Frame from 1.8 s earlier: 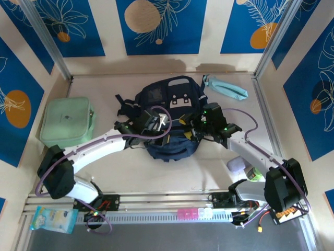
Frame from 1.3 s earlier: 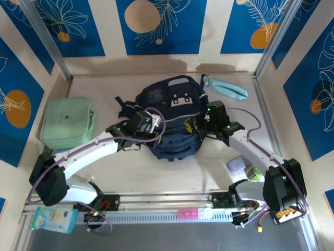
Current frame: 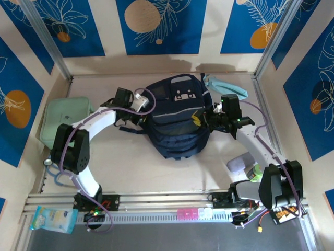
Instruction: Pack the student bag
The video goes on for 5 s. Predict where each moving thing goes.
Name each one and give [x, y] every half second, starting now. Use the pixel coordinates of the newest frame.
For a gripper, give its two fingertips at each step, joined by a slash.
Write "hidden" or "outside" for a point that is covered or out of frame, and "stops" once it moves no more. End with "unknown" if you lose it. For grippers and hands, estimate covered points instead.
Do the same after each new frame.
navy blue backpack: [176, 116] [166, 113] [163, 113] stops
light blue pencil case: [225, 88] [225, 88] [225, 88] [225, 88] [225, 88] [223, 92] [214, 105] [218, 115] [218, 115] [218, 111] [216, 110]
left gripper: [146, 117]/[145, 116] [136, 120]/[135, 118] [132, 119]/[132, 114] [130, 118]/[130, 109] [129, 118]/[129, 107] [131, 118]/[130, 109] [133, 119]/[132, 110] [134, 118]/[134, 111] [135, 117]/[135, 109] [139, 115]/[138, 108] [148, 118]/[149, 112]
right gripper: [193, 119]/[192, 116] [178, 117]/[176, 115] [192, 106]/[188, 101] [214, 93]/[206, 84] [228, 84]/[218, 73] [227, 88]/[217, 77] [216, 104]/[205, 93] [220, 108]/[207, 102] [219, 113]/[205, 115] [217, 109]/[210, 110] [215, 108]/[212, 107]

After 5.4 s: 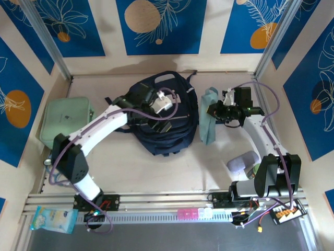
light blue pencil case: [208, 116] [209, 116] [215, 116] [209, 118] [189, 118] [170, 108] [161, 102] hidden hidden hidden hidden
left gripper: [167, 131]/[171, 126] [166, 135]/[171, 131] [169, 123]/[171, 120] [169, 106]/[171, 105] [171, 99]/[172, 98] [174, 98]/[175, 96] [175, 96]/[176, 95] [175, 96]/[176, 94] [175, 95]/[176, 94] [176, 95]/[177, 94] [167, 103]/[170, 100]
right gripper: [208, 112]/[207, 110] [208, 112]/[207, 110] [215, 112]/[215, 109] [208, 113]/[208, 111] [190, 113]/[189, 110] [173, 106]/[173, 104] [164, 101]/[164, 98] [165, 105]/[164, 98] [176, 110]/[174, 101] [177, 113]/[175, 105] [181, 115]/[179, 107]

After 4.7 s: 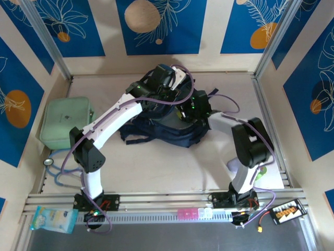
left gripper: [176, 95]/[177, 94] [161, 108]/[165, 103] [146, 121]/[153, 113] [138, 125]/[147, 115] [142, 120]/[149, 110] [144, 115]/[147, 111] [142, 115]/[143, 113] [147, 114]/[148, 112] [152, 113]/[153, 111] stops
right gripper: [177, 115]/[175, 106] [183, 115]/[182, 108] [189, 115]/[188, 111] [192, 115]/[190, 112] [189, 118]/[188, 115] [186, 122]/[185, 119] [187, 119]/[186, 116] [172, 125]/[171, 119] [163, 128]/[162, 122] [164, 125]/[163, 121] [165, 123]/[164, 121]

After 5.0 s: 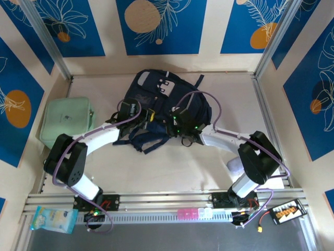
navy blue backpack: [166, 106] [165, 104] [165, 104] [165, 104] [165, 104] [165, 104] [165, 103] [164, 103] [162, 103] [155, 101] [152, 101]
left gripper: [153, 113]/[154, 111] [153, 112]/[154, 110] [154, 111]/[155, 109] [155, 110]/[156, 109] [153, 111]/[154, 109] [153, 111]/[154, 109] [152, 111]/[153, 109] [151, 111]/[153, 109] [145, 116]/[148, 109] [136, 119]/[143, 109] [141, 120]/[148, 111]
right gripper: [165, 123]/[164, 121] [163, 122]/[162, 119] [166, 120]/[165, 117] [171, 120]/[171, 117] [175, 123]/[174, 121] [172, 123]/[171, 120] [176, 124]/[176, 122] [183, 127]/[182, 124] [182, 127]/[182, 124] [169, 125]/[168, 122] [163, 128]/[162, 124]

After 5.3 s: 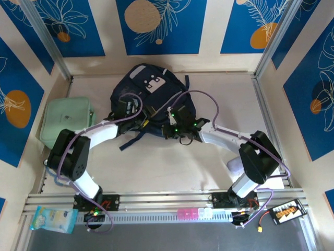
navy blue backpack: [152, 102] [160, 100] [163, 100] [164, 100] [164, 100] [164, 100] [164, 100] [164, 103] [157, 105] [148, 108] [147, 109]
left gripper: [148, 121]/[155, 111] [149, 116]/[155, 107] [151, 115]/[155, 108] [153, 114]/[156, 111] [153, 114]/[155, 112] [153, 115]/[154, 112] [153, 115]/[154, 112] [146, 118]/[151, 111] [136, 124]/[142, 116] [127, 132]/[132, 122] [123, 130]/[128, 120]
right gripper: [163, 131]/[162, 128] [160, 130]/[159, 126] [162, 128]/[161, 124] [165, 126]/[165, 122] [181, 121]/[180, 117] [180, 122]/[178, 119] [181, 120]/[180, 117] [183, 122]/[182, 119] [166, 125]/[165, 122] [145, 129]/[145, 126] [141, 130]/[140, 127]

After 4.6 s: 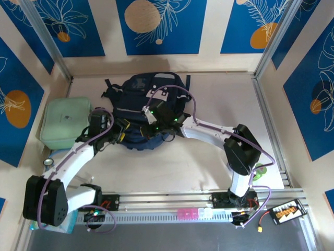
left gripper: [125, 134]/[130, 123] [122, 129]/[127, 119] [127, 128]/[130, 119] [128, 130]/[131, 123] [130, 127]/[132, 124] [130, 128]/[132, 126] [130, 129]/[131, 127] [132, 125]/[134, 122] [135, 121]/[136, 118] [138, 115]/[139, 112] [138, 112]/[139, 109]
right gripper: [141, 130]/[140, 127] [141, 130]/[140, 127] [141, 130]/[140, 127] [142, 131]/[141, 128] [147, 133]/[146, 130] [164, 121]/[163, 118] [174, 110]/[173, 107] [166, 109]/[166, 106] [159, 109]/[158, 105] [156, 113]/[156, 109] [156, 114]/[156, 111]

